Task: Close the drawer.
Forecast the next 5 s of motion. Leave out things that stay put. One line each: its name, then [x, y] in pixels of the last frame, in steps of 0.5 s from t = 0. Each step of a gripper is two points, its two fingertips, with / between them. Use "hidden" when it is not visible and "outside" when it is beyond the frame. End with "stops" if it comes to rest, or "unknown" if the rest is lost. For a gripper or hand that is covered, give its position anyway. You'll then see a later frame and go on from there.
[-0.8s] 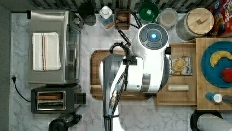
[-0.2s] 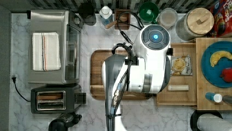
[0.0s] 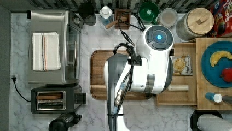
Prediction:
wooden drawer with black handle: [175, 74] [175, 74] [175, 74] [175, 74] [175, 74] [175, 74] [175, 74] [178, 74] [183, 74] [192, 74] [203, 74]
small bag of chips: [176, 66] [176, 66] [176, 66] [176, 66] [176, 66] [176, 66] [176, 66] [178, 66] [183, 66] hidden hidden
white wrapped stick: [178, 88] [178, 88] [178, 88] [178, 88] [178, 88] [178, 88] [178, 88] [181, 88] [186, 88] hidden hidden
gripper: [140, 63]/[136, 59] [143, 65]/[129, 57] [134, 67]/[122, 64] [125, 70]/[122, 70] [126, 60]/[123, 60] [130, 73]/[127, 74] [138, 82]/[135, 82] [147, 79]/[144, 80] [152, 78]/[150, 78] [161, 76]/[158, 76] [172, 73]/[170, 73]

